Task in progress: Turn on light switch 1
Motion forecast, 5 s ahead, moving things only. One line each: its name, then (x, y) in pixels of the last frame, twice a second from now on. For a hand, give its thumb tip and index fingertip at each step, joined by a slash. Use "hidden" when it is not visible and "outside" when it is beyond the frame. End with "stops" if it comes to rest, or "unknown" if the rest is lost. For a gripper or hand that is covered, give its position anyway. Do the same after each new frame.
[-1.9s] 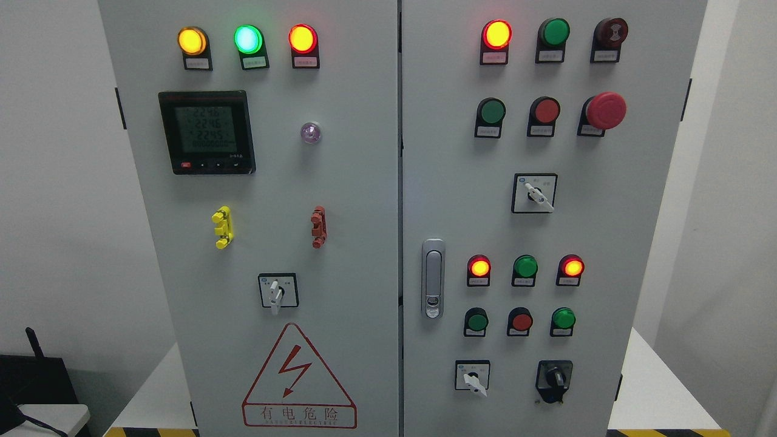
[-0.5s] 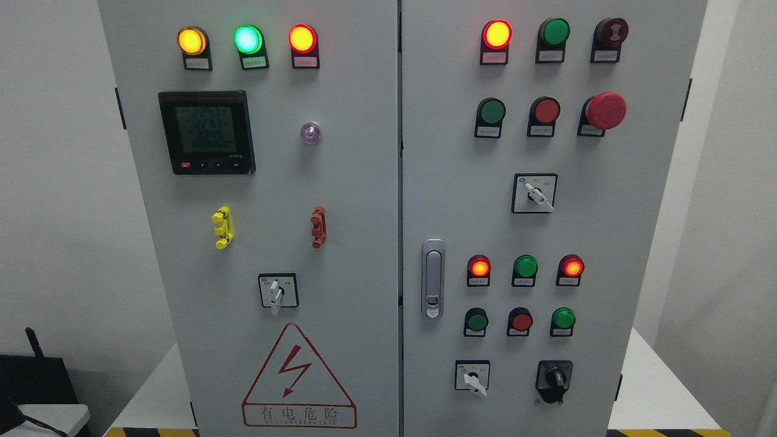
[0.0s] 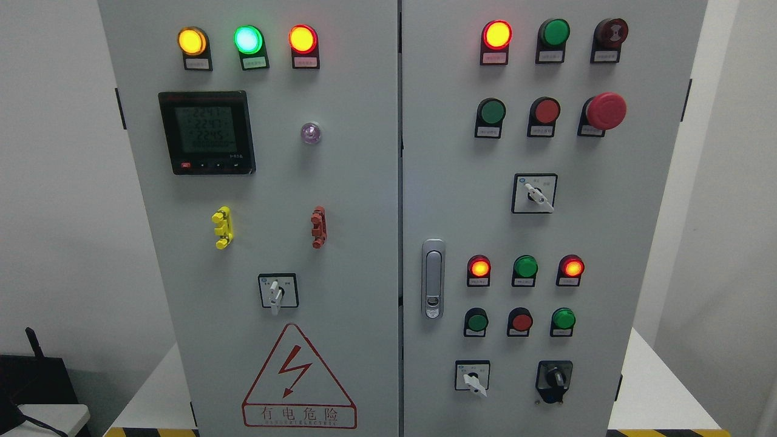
robot hand: outside outside outside outside outside (85, 414)/(95, 430) (119, 398)/(128, 409) (176, 372)/(186, 375) (234, 346)/(226, 354) (263, 331)/(249, 345) (271, 319)/(254, 340)

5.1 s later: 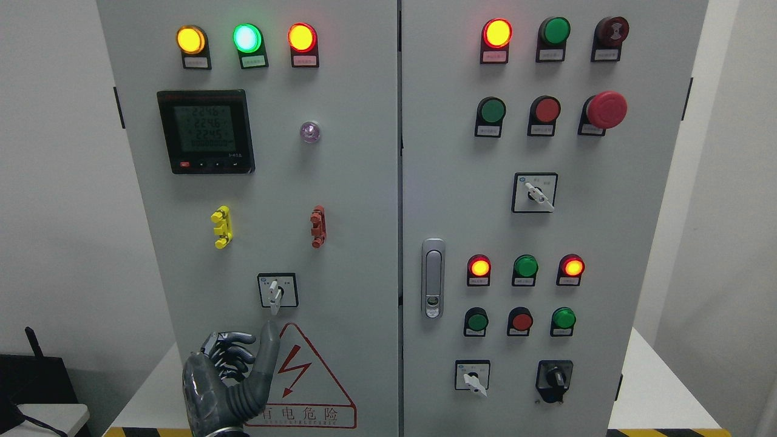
robot hand: (272, 316)/(254, 339) (274, 303)/(255, 329) (277, 299)/(260, 318) (281, 294)/(264, 313) (285, 288)/(267, 308) stops

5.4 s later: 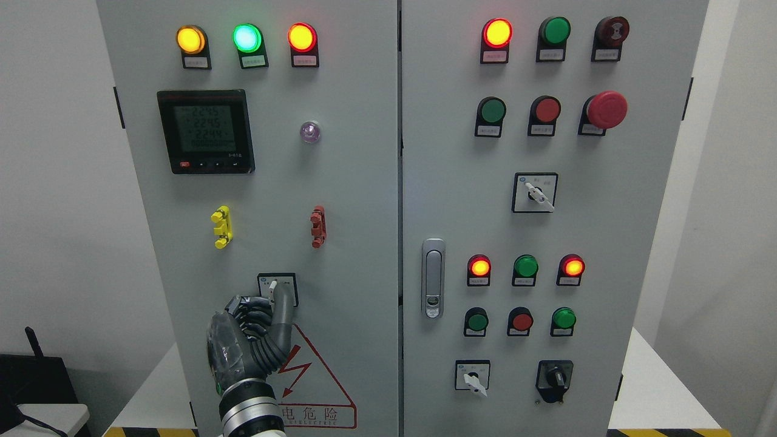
robot hand: (283, 283)/(270, 302) (281, 283)/(269, 302) (277, 283)/(268, 301) (273, 285)/(264, 299) (268, 283)/(262, 300) (269, 282)/(262, 301) (280, 280)/(263, 300) (283, 280)/(263, 301) (281, 294)/(263, 314) (276, 312)/(262, 330) (273, 323)/(261, 340)

